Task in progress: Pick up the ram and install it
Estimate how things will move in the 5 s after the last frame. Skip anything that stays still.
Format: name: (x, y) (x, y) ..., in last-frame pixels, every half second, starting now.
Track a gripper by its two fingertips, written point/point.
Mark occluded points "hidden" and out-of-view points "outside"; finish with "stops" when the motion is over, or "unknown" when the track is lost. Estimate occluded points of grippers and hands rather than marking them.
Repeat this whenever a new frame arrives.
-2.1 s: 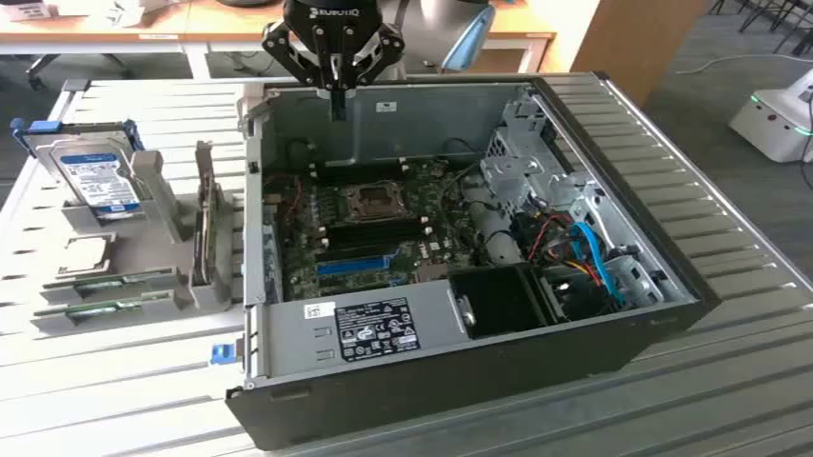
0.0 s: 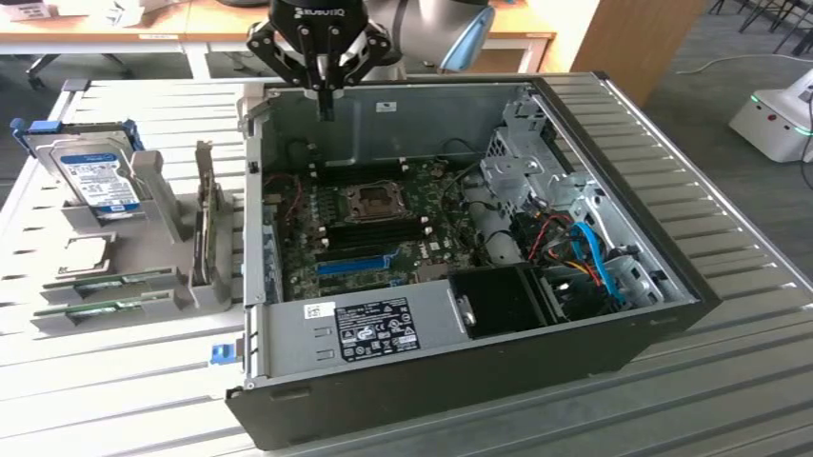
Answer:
black Robotiq gripper: (324, 119)/(330, 119) (314, 120)/(320, 120) (304, 120)/(311, 120) (296, 121)/(302, 121) (289, 122)/(295, 122) (282, 122)/(288, 122) (275, 123)/(281, 123) (266, 124)/(273, 124) (257, 125)/(264, 125) (247, 125)/(255, 125) (235, 126)/(243, 126)

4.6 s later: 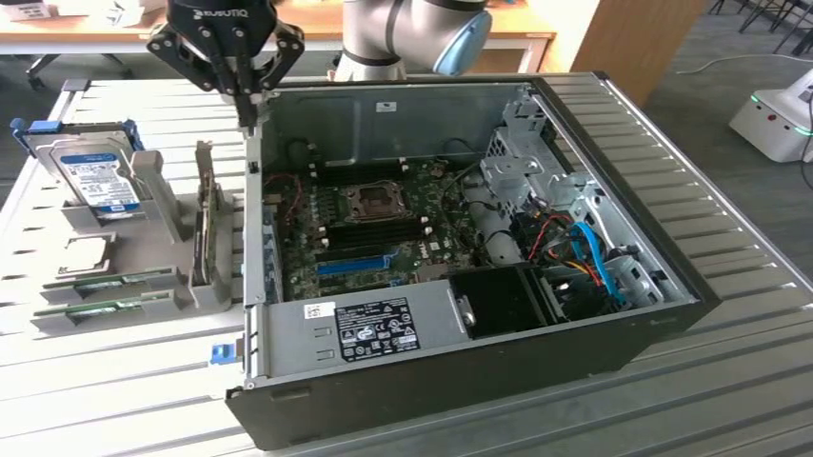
black Robotiq gripper: (245, 126)/(253, 126) (232, 126)/(240, 126) (219, 127)/(227, 127) (203, 128)/(211, 128) (187, 129)/(194, 129) (171, 131)/(178, 131) (154, 132)/(162, 132) (139, 133)/(146, 133) (123, 135)/(131, 134) (107, 137)/(115, 136) (92, 138)/(100, 137)

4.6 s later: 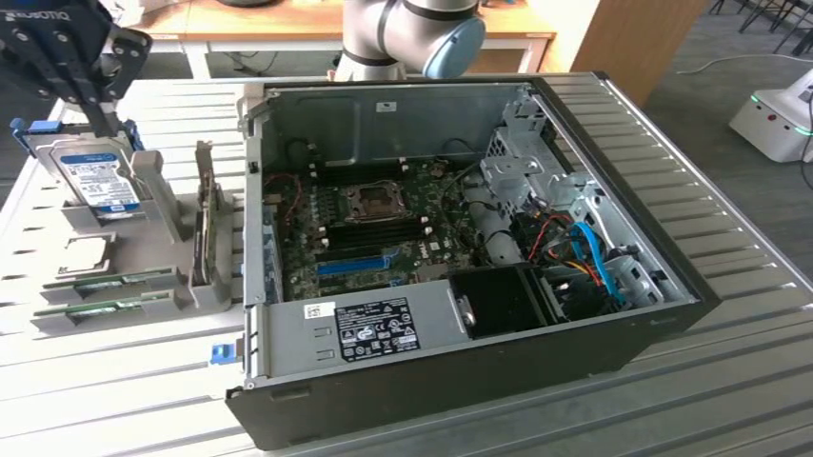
black Robotiq gripper: (104, 137)/(112, 136) (89, 138)/(97, 137) (75, 139)/(82, 138) (60, 141)/(68, 139) (54, 141)/(62, 140) (52, 141)/(60, 140) (52, 141)/(60, 140) (50, 143)/(58, 142) (48, 147)/(56, 146) (47, 150)/(54, 149) (45, 153)/(53, 151)

